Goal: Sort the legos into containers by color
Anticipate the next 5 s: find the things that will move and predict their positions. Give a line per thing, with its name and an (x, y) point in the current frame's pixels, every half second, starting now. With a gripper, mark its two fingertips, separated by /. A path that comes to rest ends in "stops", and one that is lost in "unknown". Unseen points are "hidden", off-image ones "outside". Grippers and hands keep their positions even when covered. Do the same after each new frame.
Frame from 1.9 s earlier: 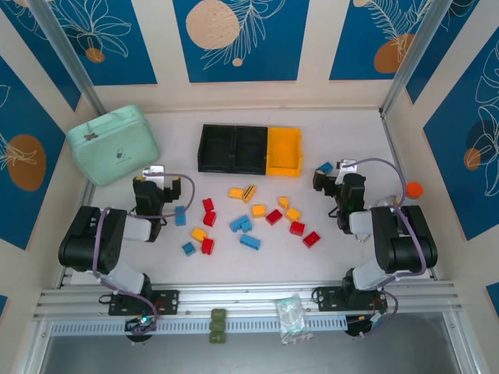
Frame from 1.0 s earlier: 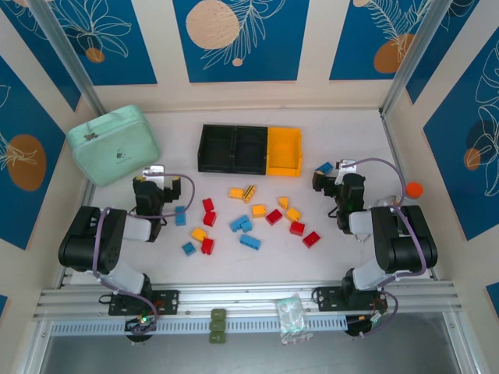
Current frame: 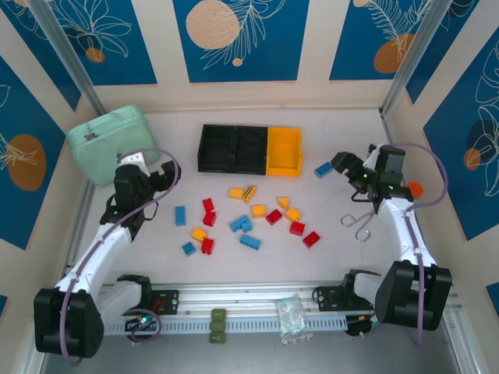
yellow sloped lego brick: (283, 203) (283, 203) (283, 200) (284, 198) (284, 152) (282, 154) stops
robot's left gripper: (149, 171)/(173, 163) (183, 208)/(197, 202) (199, 221)/(215, 217) (202, 221)/(218, 217) (209, 212)/(225, 209) (208, 212)/(224, 208) (208, 206)/(226, 203) (205, 204)/(223, 202) (219, 214)/(236, 213) (224, 222)/(241, 221) (224, 223)/(241, 222)
robot's right gripper: (335, 160)/(349, 174) (292, 200)/(307, 205) (277, 199)/(292, 201) (280, 196)/(287, 197) (280, 149)/(287, 151) (280, 152)/(287, 153) (278, 152)/(290, 154) (283, 156)/(296, 158) (292, 204)/(308, 206) (291, 221)/(308, 224) (292, 228)/(302, 230)

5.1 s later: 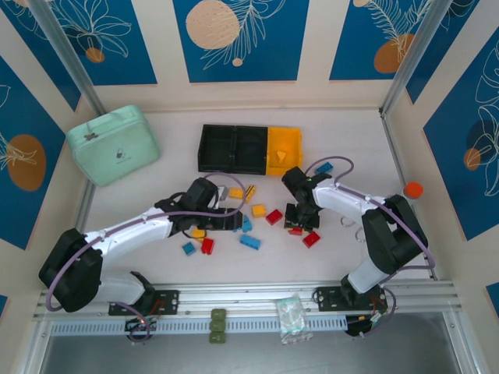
red lego brick: (296, 230) (276, 187) (254, 153) (251, 150) (250, 154) (248, 158) stops
long blue lego brick: hidden hidden hidden hidden hidden hidden hidden (180, 216) (180, 215) (186, 206) (201, 181)
robot's left gripper: (223, 222)/(240, 222) (212, 216)/(231, 214) (202, 214)/(221, 211) (200, 215)/(219, 211) (200, 215)/(219, 211) (196, 215)/(215, 210) (176, 217)/(195, 213) (170, 219)/(188, 217) (176, 216)/(183, 215) (182, 207)/(188, 207) (202, 177)/(208, 176)
robot's right gripper: (293, 228)/(302, 230) (274, 187)/(283, 188) (252, 152)/(260, 153) (248, 148)/(256, 149) (246, 150)/(258, 152) (244, 146)/(257, 147) (250, 174)/(263, 174) (237, 222)/(249, 216) (235, 225)/(248, 219) (240, 217)/(253, 214) (249, 210)/(262, 209)

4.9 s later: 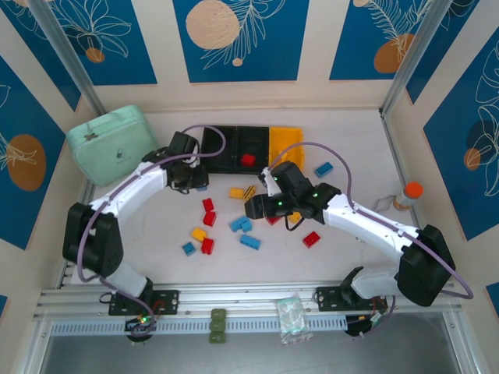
long blue lego brick: (200, 184) (208, 170) (216, 157) stops
yellow square lego brick: (292, 215) (292, 215) (292, 215) (292, 215) (292, 215) (292, 215) (292, 211) (291, 203) (290, 191) (288, 172) (287, 153)
robot's left gripper: (198, 183)/(204, 182) (213, 153)/(219, 152) (215, 153)/(222, 153) (212, 153)/(224, 153) (211, 154)/(225, 153) (219, 204)/(232, 204) (225, 212)/(238, 212) stops
robot's right gripper: (247, 211)/(261, 209) (251, 212)/(265, 211) (255, 209)/(269, 209) (256, 208)/(270, 208) (276, 203)/(292, 206) (290, 211)/(308, 219) (286, 209)/(303, 217) (289, 211)/(298, 215) (288, 174)/(297, 178) (287, 144)/(296, 148) (284, 140)/(293, 144)

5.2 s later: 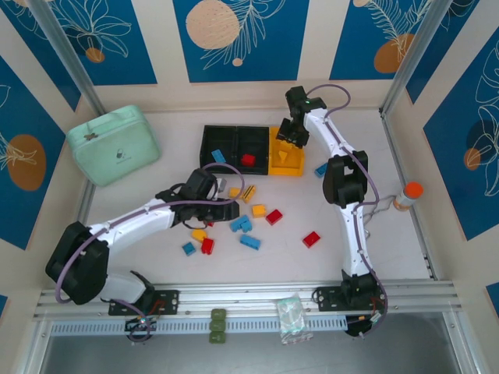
yellow square lego brick: (259, 211) (259, 211) (259, 211) (258, 211) (258, 211) (258, 208) (264, 192) (275, 171) (288, 154) (291, 156) (292, 157)
robot's left gripper: (225, 215)/(238, 213) (223, 214)/(236, 212) (211, 213)/(225, 211) (202, 223)/(219, 220) (203, 227)/(219, 223) (204, 226)/(220, 223) (206, 226)/(222, 223) (221, 211)/(236, 208) (221, 211)/(236, 207) (222, 212)/(237, 209) (216, 211)/(231, 208)
robot's right gripper: (283, 141)/(294, 145) (280, 138)/(293, 143) (279, 154)/(294, 157) (254, 197)/(271, 197) (251, 210)/(267, 208) (253, 209)/(264, 207) (257, 198)/(268, 196) (280, 151)/(291, 152) (284, 145)/(295, 146) (286, 147)/(299, 148) (282, 149)/(297, 149)

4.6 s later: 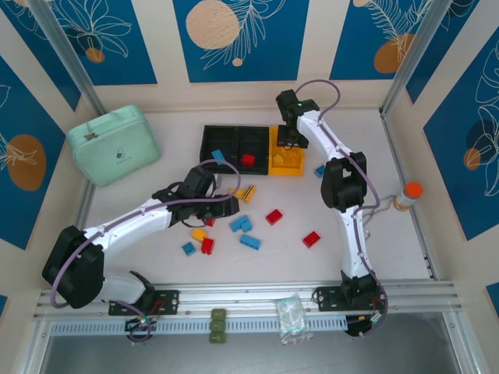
yellow square lego brick: (199, 235) (199, 235) (199, 235) (199, 235) (199, 235) (203, 229) hidden hidden hidden (284, 151) (281, 153)
robot's left gripper: (222, 212)/(237, 209) (212, 211)/(228, 208) (195, 220)/(213, 218) (188, 235)/(207, 234) (193, 235)/(207, 234) (195, 229)/(207, 228) (219, 199)/(230, 198) (261, 164)/(272, 164) (278, 150)/(288, 150) (280, 146)/(294, 147) (275, 150)/(290, 151)
robot's right gripper: (285, 146)/(299, 146) (281, 151)/(296, 152) (270, 194)/(284, 195) (264, 206)/(278, 206) (263, 206)/(276, 206) (264, 205)/(277, 206) (282, 205)/(295, 208) (310, 206)/(322, 213) (313, 211)/(324, 220) stops

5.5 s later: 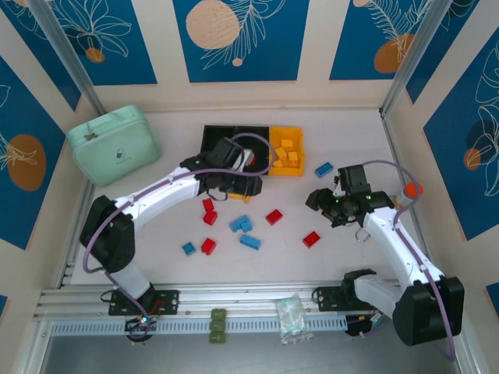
long blue lego brick: (324, 169) (324, 169) (324, 169) (320, 167) (303, 155) (247, 145) (230, 149) (215, 156) stops
robot's left gripper: (243, 186)/(259, 188) (227, 205)/(242, 207) (224, 211)/(240, 211) (225, 211)/(240, 211) (204, 211)/(219, 206) (186, 216)/(201, 209) (184, 223)/(199, 216) (184, 223)/(199, 216) (186, 224)/(201, 217) (191, 218)/(207, 213) (203, 211)/(221, 212)
robot's right gripper: (311, 204)/(325, 213) (323, 171)/(336, 182) (319, 164)/(332, 174) (320, 169)/(327, 174) (297, 153)/(305, 157) (240, 142)/(248, 144) (223, 147)/(232, 149) (219, 143)/(231, 147) (228, 143)/(240, 146) (254, 178)/(267, 180) (269, 216)/(282, 216)

